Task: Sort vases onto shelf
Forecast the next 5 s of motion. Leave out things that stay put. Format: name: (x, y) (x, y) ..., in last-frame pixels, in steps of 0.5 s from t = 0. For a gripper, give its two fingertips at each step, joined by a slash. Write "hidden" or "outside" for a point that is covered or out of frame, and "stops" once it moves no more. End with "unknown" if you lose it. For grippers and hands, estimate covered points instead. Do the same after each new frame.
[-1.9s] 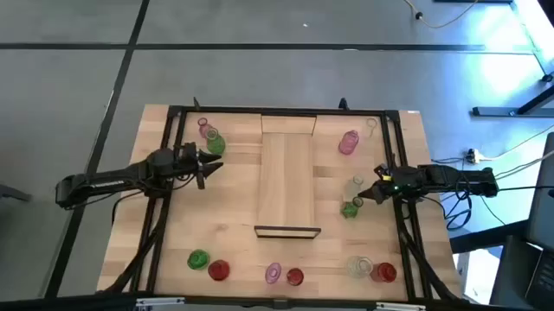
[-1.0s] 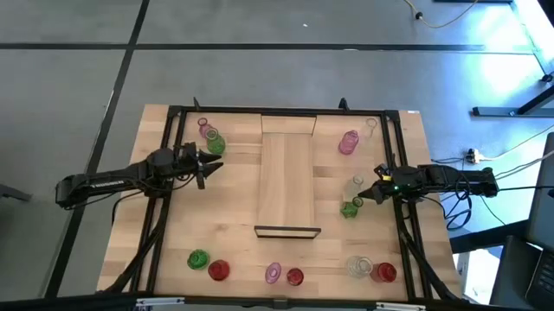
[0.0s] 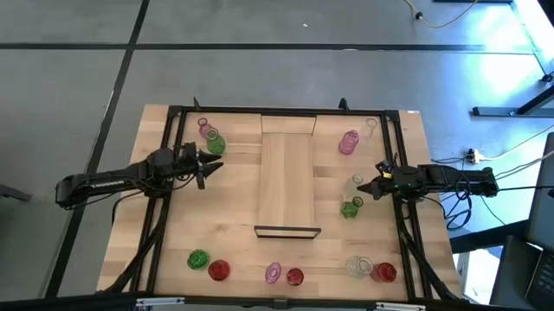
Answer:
robot's left gripper: (222, 158)/(224, 164) (222, 158)/(224, 164) (222, 158)/(224, 164) (222, 158)/(224, 164) (222, 157)/(223, 160) (159, 129)/(151, 136) (109, 112)/(100, 121) (141, 77)/(140, 84) (188, 95)/(194, 102) stops
robot's right gripper: (358, 188)/(358, 188) (357, 192)/(357, 192) (358, 196)/(358, 196) (359, 185)/(359, 185) (387, 141)/(387, 141) (370, 134)/(373, 131) (373, 108)/(386, 105) (360, 98)/(374, 98) (367, 114)/(379, 116) (375, 116)/(388, 118) (376, 122)/(389, 123)

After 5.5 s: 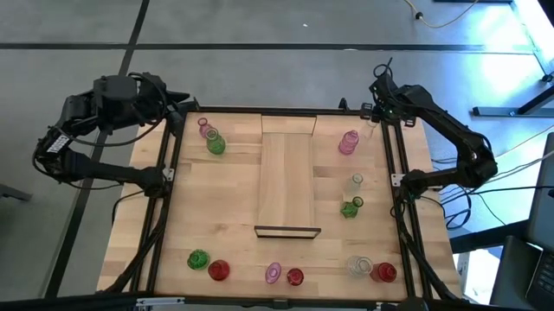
clear glass vase: (367, 130) (367, 130) (367, 130) (367, 130) (366, 126) (365, 111) (350, 92) (324, 115) (300, 135) (292, 139) (287, 141)
robot's right gripper: (378, 120)/(385, 121) (376, 121)/(382, 122) (368, 124)/(375, 125) (372, 124)/(373, 124) (374, 123)/(374, 123) (389, 104)/(389, 104) (365, 88)/(365, 88) (318, 112)/(318, 112) (303, 128)/(303, 128) (293, 136)/(293, 136) (289, 132)/(289, 132)

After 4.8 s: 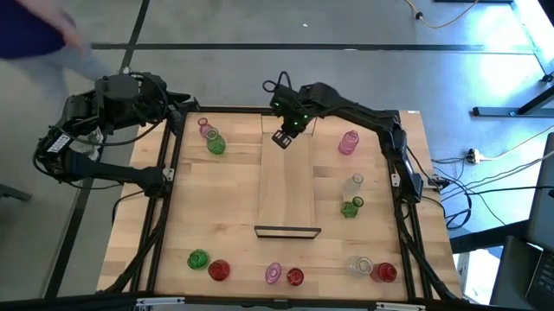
robot's left gripper: (191, 97)/(197, 103) (191, 98)/(197, 104) (190, 99)/(196, 105) (190, 99)/(196, 105) (190, 99)/(196, 105) (190, 99)/(196, 105) (190, 99)/(196, 105) (190, 99)/(196, 105) (190, 99)/(196, 105) (191, 99)/(197, 105) (201, 117)/(206, 123)
robot's right gripper: (288, 132)/(288, 132) (289, 135)/(289, 135) (291, 132)/(292, 132) (290, 132)/(291, 131) (292, 132)/(292, 131) (291, 134)/(295, 130) (290, 135)/(295, 131) (286, 132)/(291, 127) (291, 130)/(296, 126) (301, 114)/(306, 109) (323, 103)/(328, 97)

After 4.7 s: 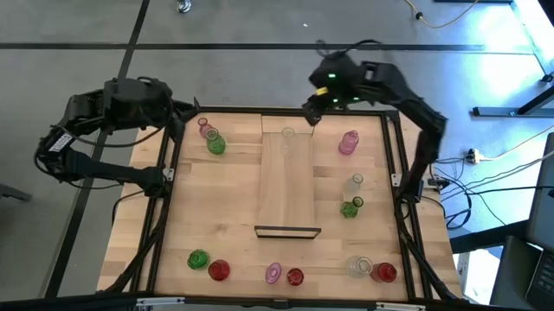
robot's left gripper: (194, 107)/(199, 114) (203, 115)/(209, 122) (212, 107)/(217, 114) (215, 134)/(222, 138) (212, 139)/(218, 143) stops
robot's right gripper: (304, 106)/(309, 101) (338, 102)/(343, 95) (379, 105)/(384, 99) (361, 144)/(361, 139) (375, 130)/(379, 128) (353, 134)/(361, 132) (347, 133)/(359, 132) (346, 135)/(357, 133) (346, 135)/(358, 134) (343, 136)/(354, 134) (345, 133)/(349, 132)

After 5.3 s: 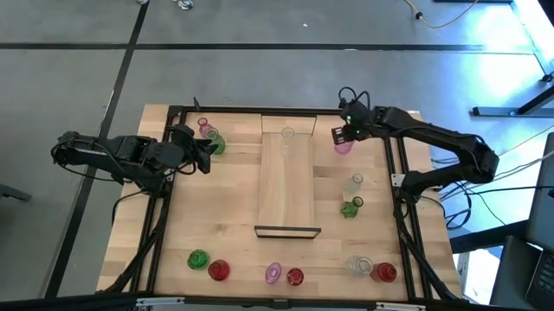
pink ribbed glass vase: (345, 143) (327, 151) (309, 159) (296, 162) (288, 162) stops
robot's right gripper: (346, 133)/(350, 132) (324, 143)/(328, 140) (306, 165)/(310, 161) (293, 158)/(297, 154) (288, 155)/(291, 151) (284, 159)/(288, 155) (285, 159)/(288, 155) (284, 161)/(290, 155) (283, 158)/(291, 150) (284, 155)/(291, 146) (303, 138)/(312, 128)

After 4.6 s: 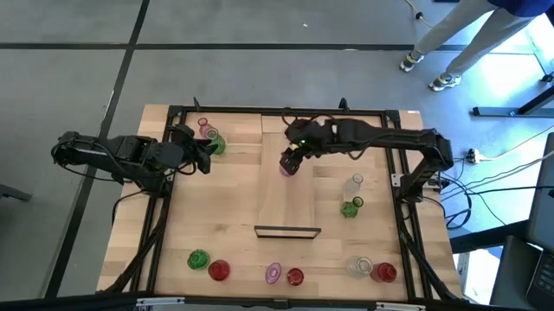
pink round glass vase: (206, 129) (206, 129) (206, 129) (206, 129) (206, 129) (206, 129) (206, 129) (206, 127) (209, 119) (222, 115) (245, 135)
robot's left gripper: (213, 141)/(218, 146) (207, 128)/(214, 131) (204, 110)/(211, 112) (203, 107)/(210, 107) (194, 116)/(202, 117) (196, 122)/(204, 123) (200, 122)/(202, 123) (202, 123)/(202, 123) (200, 117)/(201, 117) (210, 104)/(210, 104) (236, 129)/(236, 129)
robot's right gripper: (283, 153)/(290, 145) (315, 135)/(324, 125) (356, 124)/(367, 118) (364, 134)/(375, 126) (368, 137)/(378, 131) stops

